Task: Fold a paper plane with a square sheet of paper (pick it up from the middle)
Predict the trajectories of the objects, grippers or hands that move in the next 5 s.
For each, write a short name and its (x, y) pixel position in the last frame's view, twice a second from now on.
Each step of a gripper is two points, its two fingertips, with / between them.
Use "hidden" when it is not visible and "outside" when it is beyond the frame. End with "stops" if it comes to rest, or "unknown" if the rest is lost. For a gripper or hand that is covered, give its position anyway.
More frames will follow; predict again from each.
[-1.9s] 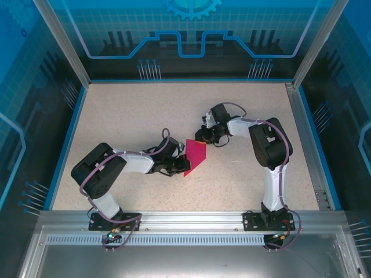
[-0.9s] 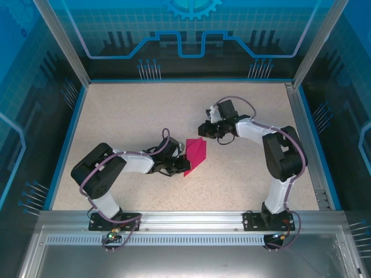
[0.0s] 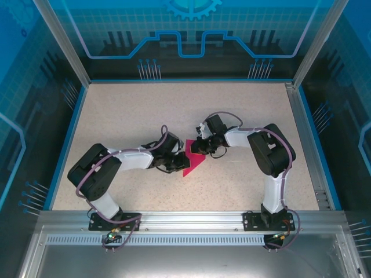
robot's left gripper: (188, 167)/(189, 166) (192, 163)/(194, 162) (188, 168)/(190, 167) (185, 171)/(188, 170) (186, 174)/(189, 173) (183, 177)/(186, 176) (187, 163)/(190, 162) (188, 165)/(189, 165) stops
robot's right gripper: (191, 152)/(192, 153) (191, 152)/(192, 153) (191, 152)/(192, 152) (191, 152)/(192, 152) (191, 152)/(192, 152) (191, 152)/(192, 152) (190, 152)/(192, 152) (190, 152)/(192, 152) (188, 156)/(189, 157) (191, 150)/(192, 151) (197, 138)/(199, 139)

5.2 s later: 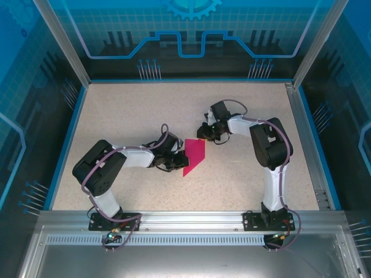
pink folded paper: (194, 155) (192, 155) (192, 155) (192, 155) (192, 155) (192, 155) (191, 155) (193, 152) (217, 148) (198, 162) (194, 161)
robot's left gripper: (187, 165)/(188, 165) (187, 163)/(190, 163) (181, 160)/(186, 158) (180, 160)/(186, 159) (181, 162)/(185, 161) (181, 162)/(184, 162) (181, 162)/(184, 161) (179, 159)/(183, 158) (165, 154)/(170, 152) (150, 158)/(157, 154) (159, 160)/(167, 156)
robot's right gripper: (198, 137)/(200, 138) (203, 144)/(208, 145) (203, 152)/(209, 154) (199, 155)/(205, 157) (198, 154)/(203, 157) (194, 153)/(200, 156) (190, 150)/(194, 152) (192, 150)/(193, 151) (213, 140)/(215, 139) (190, 159)/(196, 155) (194, 146)/(205, 146)

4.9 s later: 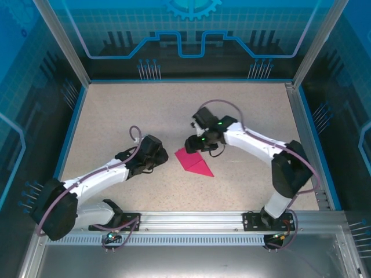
robot's left gripper: (155, 158)/(164, 155) (170, 161)/(177, 158) (172, 160)/(179, 157) (173, 161)/(181, 158) (173, 162)/(181, 158) (172, 162)/(180, 159) (172, 162)/(180, 158) (173, 161)/(181, 157) (174, 160)/(182, 156) (177, 160)/(184, 157) (179, 162)/(187, 159)
robot's right gripper: (189, 150)/(201, 149) (192, 149)/(199, 150) (196, 150)/(198, 150) (200, 151)/(203, 152) (193, 145)/(199, 146) (191, 149)/(193, 149) (200, 152)/(200, 152) (203, 150)/(209, 153) (204, 155)/(207, 155) (199, 164)/(201, 164) (201, 169)/(203, 169)

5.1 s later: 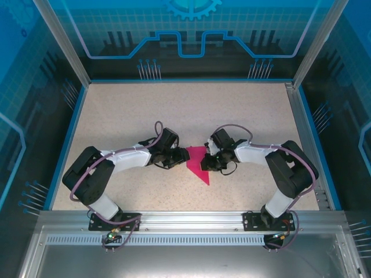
robot's left gripper: (180, 162)/(188, 159) (183, 162)/(190, 159) (183, 163)/(191, 160) (184, 164)/(192, 161) (187, 167)/(195, 163) (193, 162)/(197, 160) (197, 159)/(197, 159) stops
robot's right gripper: (202, 169)/(204, 169) (202, 166)/(204, 166) (205, 167)/(207, 168) (205, 167)/(207, 167) (205, 167)/(207, 167) (205, 166)/(207, 167) (205, 166)/(208, 167) (205, 164)/(211, 163) (209, 166)/(218, 164) (201, 177)/(209, 170) (199, 175)/(205, 169)

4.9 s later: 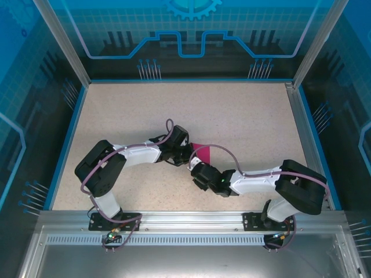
pink folded paper: (202, 160) (202, 160) (199, 161) (192, 159) (191, 158) stops
robot's left gripper: (195, 159)/(196, 159) (195, 159)/(196, 159) (194, 159)/(195, 159) (177, 155)/(185, 151) (170, 157)/(180, 152) (172, 156)/(182, 151) (180, 156)/(189, 152) (187, 156)/(195, 152) (190, 157)/(198, 153) (190, 158)/(197, 155) (188, 154)/(196, 151)
robot's right gripper: (198, 176)/(204, 169) (201, 173)/(205, 169) (204, 170)/(204, 170) (197, 167)/(197, 167) (194, 168)/(194, 168) (196, 164)/(196, 164) stops

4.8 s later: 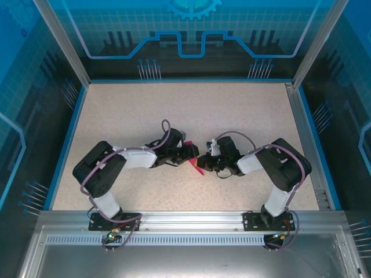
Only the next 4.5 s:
robot's right gripper: (196, 164)/(196, 164) (196, 164)/(196, 164) (196, 164)/(196, 164) (196, 163)/(197, 164) (197, 165)/(199, 166) (199, 168)/(199, 168) (201, 169)/(201, 170) (201, 170)/(203, 170) (203, 172)/(203, 172) (204, 167)/(204, 167)

